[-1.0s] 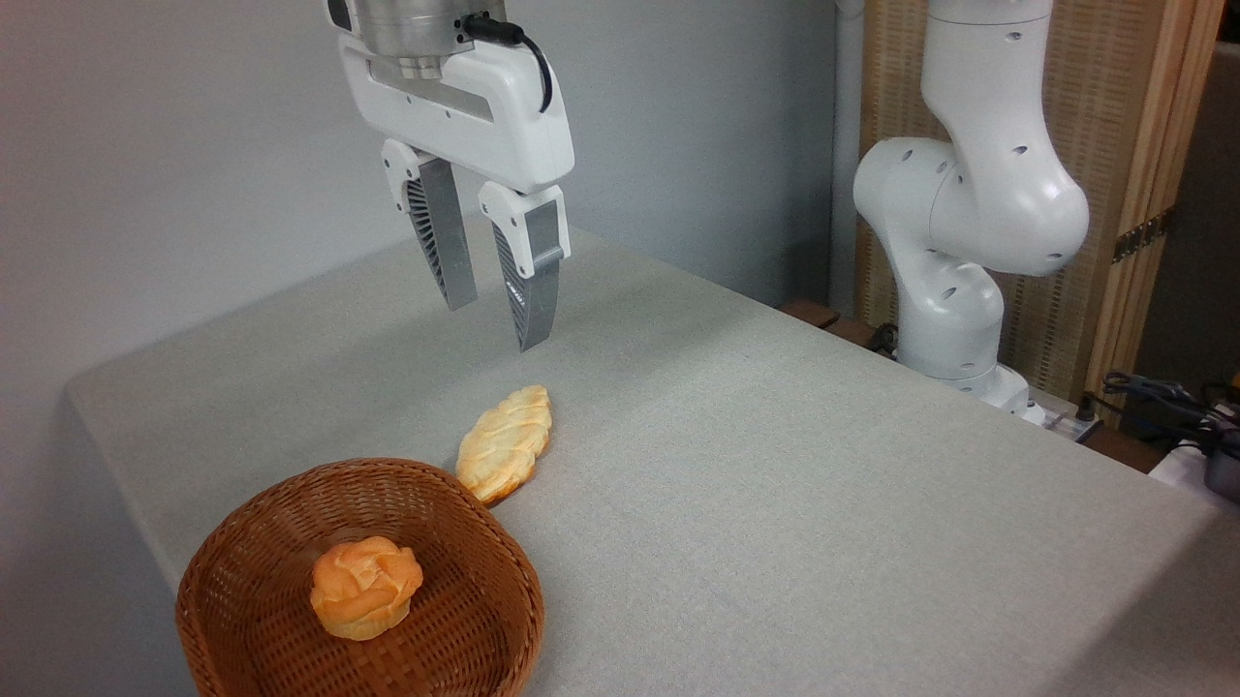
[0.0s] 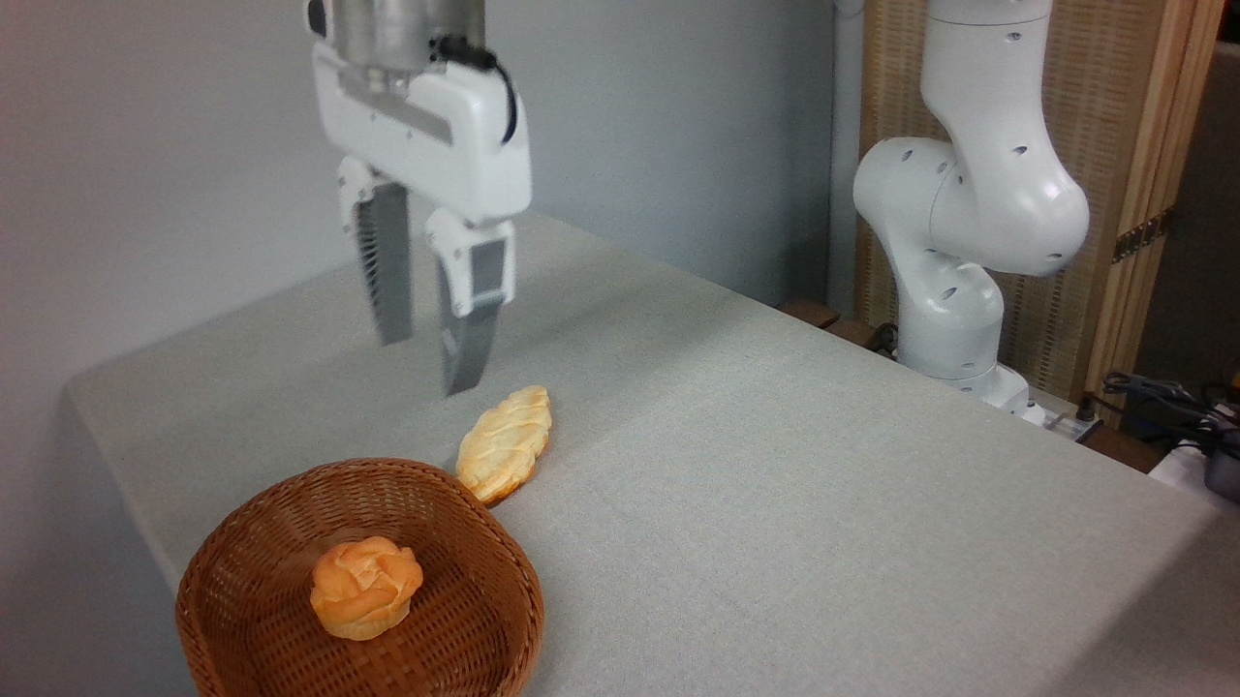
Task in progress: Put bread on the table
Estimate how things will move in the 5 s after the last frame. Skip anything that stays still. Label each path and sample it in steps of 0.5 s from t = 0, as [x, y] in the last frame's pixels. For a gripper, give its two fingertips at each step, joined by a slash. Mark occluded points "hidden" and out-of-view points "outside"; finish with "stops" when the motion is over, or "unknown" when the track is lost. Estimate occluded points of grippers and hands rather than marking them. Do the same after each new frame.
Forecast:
round orange knotted bread roll: [364, 587] [364, 587] [364, 587] [364, 587] [365, 587] [366, 589] [366, 590] [364, 589] [399, 526] [434, 464] [530, 427]
white gripper with gray fingers: [395, 341]/[459, 391] [351, 447]/[403, 507] [339, 529]/[376, 589] [343, 540]/[378, 598] [338, 554]/[368, 613] [341, 563]/[370, 622] [349, 581]/[366, 612] [351, 585]/[362, 608] [382, 518]/[398, 539] [414, 451]/[433, 471] [511, 414]/[528, 433]

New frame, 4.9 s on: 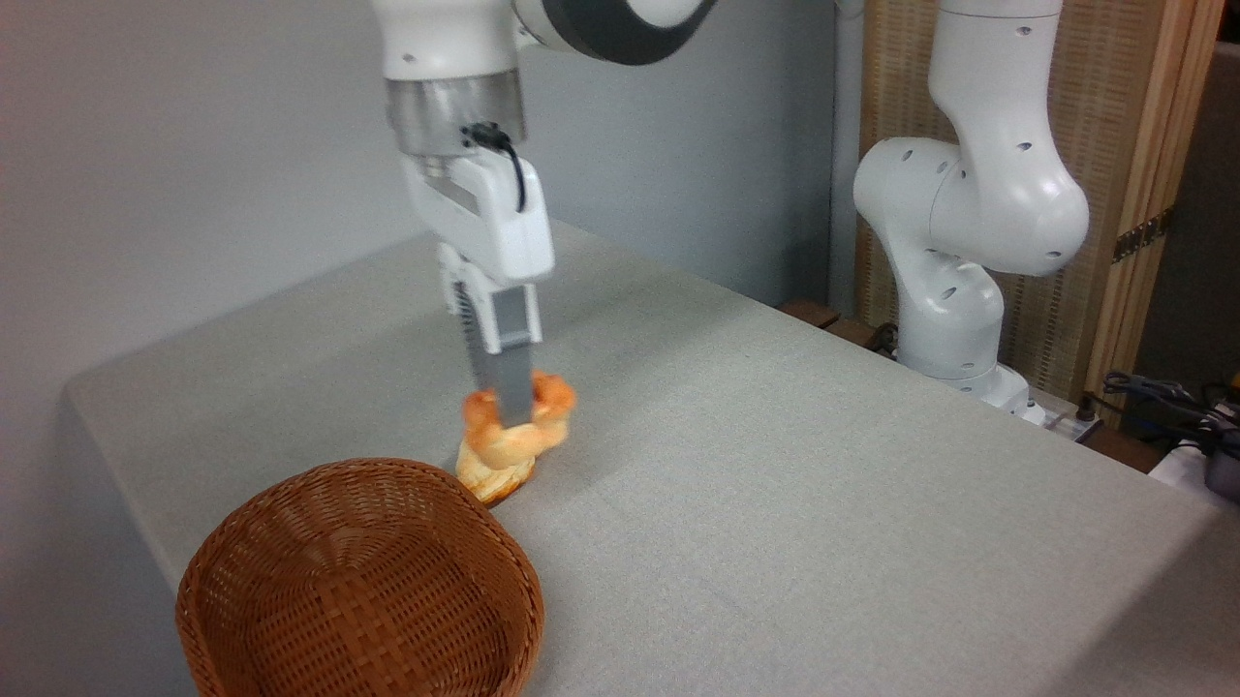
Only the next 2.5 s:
round orange knotted bread roll: [517, 418] [582, 460] [621, 501] [628, 509] stops
white gripper with gray fingers: [496, 405]/[515, 424] [569, 450]/[578, 471] [574, 445]/[579, 494] [475, 358]/[523, 403] [446, 319]/[511, 361] [442, 306]/[511, 347]

